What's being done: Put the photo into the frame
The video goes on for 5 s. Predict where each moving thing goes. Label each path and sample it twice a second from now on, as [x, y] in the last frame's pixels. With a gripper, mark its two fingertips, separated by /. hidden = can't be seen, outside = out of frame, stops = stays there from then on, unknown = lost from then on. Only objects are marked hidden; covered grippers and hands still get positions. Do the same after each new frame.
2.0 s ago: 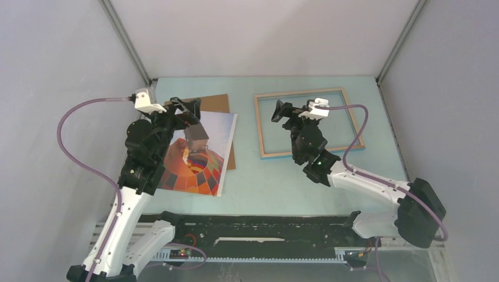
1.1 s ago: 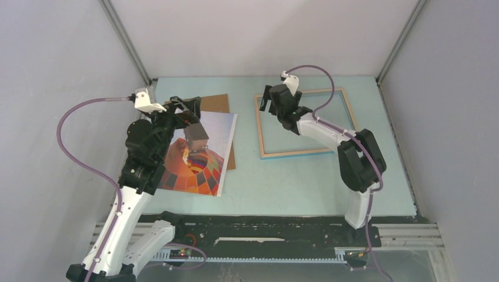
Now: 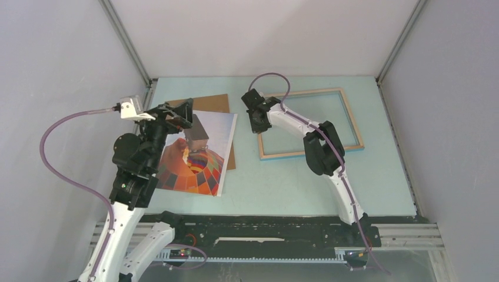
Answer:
wooden picture frame: [306, 122] [305, 123] [304, 124] [305, 127] [305, 134] [314, 141] stops
robot's left gripper: [169, 102]/[191, 98] [173, 106]/[195, 103] [171, 111]/[194, 110] [160, 111]/[183, 109] [155, 112]/[178, 110] [155, 112]/[178, 109] [155, 112]/[177, 109] [157, 112]/[180, 109] stops
robot's right gripper: [259, 132]/[259, 132] [265, 152]/[273, 148] [252, 127]/[271, 126] [256, 141]/[262, 140] [271, 169]/[271, 169] [293, 179]/[293, 179] [271, 163]/[292, 156] [262, 129]/[277, 142] [267, 132]/[275, 142] [269, 137]/[271, 140] [266, 147]/[269, 149]

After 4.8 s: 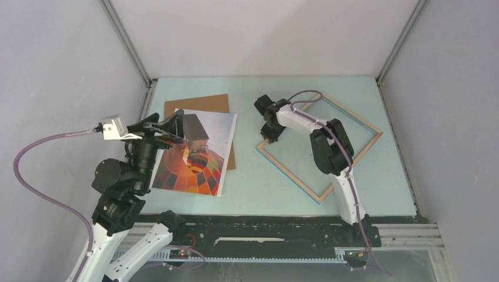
wooden picture frame: [320, 142] [313, 139] [303, 136] stops
robot's left gripper: [160, 111]/[183, 108] [160, 111]/[183, 108] [163, 110]/[185, 107] [180, 113]/[204, 108] [178, 173]/[194, 158] [186, 183]/[196, 166] [187, 180]/[196, 163] [192, 180]/[201, 163] [194, 181]/[204, 165] [160, 164]/[171, 145] [143, 148]/[158, 133]
robot's right gripper: [268, 140]/[271, 142] [262, 156]/[265, 157] [261, 164]/[268, 164] [231, 159]/[242, 159] [228, 176]/[235, 179] [222, 179]/[228, 183] [219, 180]/[224, 184] [218, 175]/[221, 179] [230, 174]/[235, 178] [215, 146]/[222, 149] [216, 152]/[223, 153]

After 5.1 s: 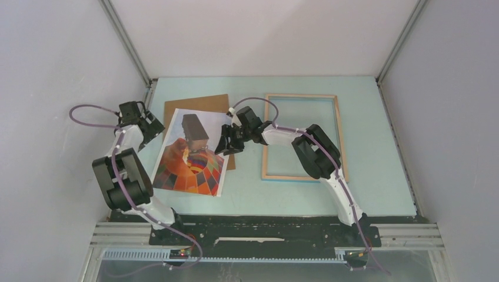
clear plastic pane: [196, 151] [196, 151] [197, 151] [202, 151] [203, 151] [203, 151] [203, 151] [203, 151] [201, 149] [202, 143] [243, 140]
robot's left gripper: [144, 145]/[160, 132] [149, 144]/[164, 131] [157, 143]/[170, 129] [167, 141]/[179, 127] [164, 135]/[179, 122] [183, 161]/[194, 145] [186, 161]/[194, 144] [187, 161]/[194, 143] [188, 160]/[195, 142] [182, 142]/[191, 127] [202, 136]/[215, 128]
robot's right gripper: [217, 152]/[224, 153] [218, 151]/[226, 152] [231, 147]/[240, 149] [236, 141]/[245, 144] [233, 139]/[241, 144] [236, 159]/[245, 163] [228, 171]/[236, 176] [228, 168]/[232, 172] [222, 158]/[224, 160] [229, 152]/[229, 152] [283, 142]/[283, 142]

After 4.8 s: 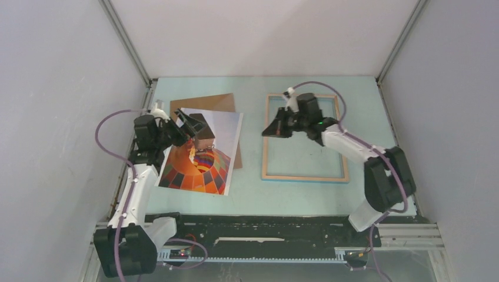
clear plastic pane: [226, 134] [270, 143] [290, 141] [295, 139] stops
robot's left gripper: [194, 134]/[205, 124] [210, 139]/[222, 132] [214, 140]/[226, 135] [216, 140]/[228, 134] stops
robot's right gripper: [263, 134]/[263, 134] [313, 146]/[313, 146] [325, 148]/[325, 148] [327, 143]/[327, 143] [326, 143]/[326, 143] [326, 144]/[326, 144] [326, 145]/[326, 145] [327, 146]/[327, 146] [325, 148]/[325, 148] [325, 145]/[325, 145] [324, 144]/[324, 144]

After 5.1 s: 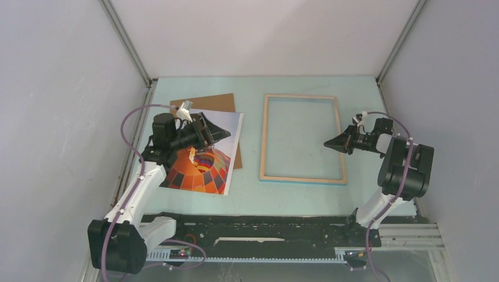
robot's left gripper: [219, 140]/[229, 133] [219, 139]/[229, 133] [220, 141]/[232, 135] [234, 147]/[249, 141] [246, 130]/[260, 123] [253, 129]/[266, 123] [255, 133]/[267, 126] [256, 136]/[268, 129] [258, 136]/[269, 129] [258, 136]/[270, 128] [258, 132]/[269, 124]

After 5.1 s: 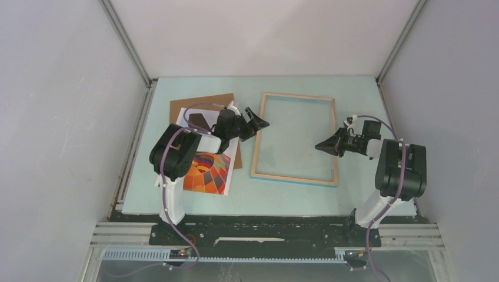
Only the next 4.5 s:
robot's left gripper: [258, 132]/[269, 124] [257, 132]/[269, 125] [241, 119]/[256, 115] [231, 121]/[246, 116] [213, 124]/[228, 116] [220, 143]/[235, 135] [244, 138]/[258, 131] [246, 138]/[260, 133] stops
robot's right gripper: [315, 146]/[315, 146] [311, 146]/[316, 152] [317, 142]/[333, 152] [325, 132]/[347, 139] [266, 134]/[280, 139] [292, 120]/[308, 126] [321, 100]/[337, 106] [321, 96]/[334, 105] stops

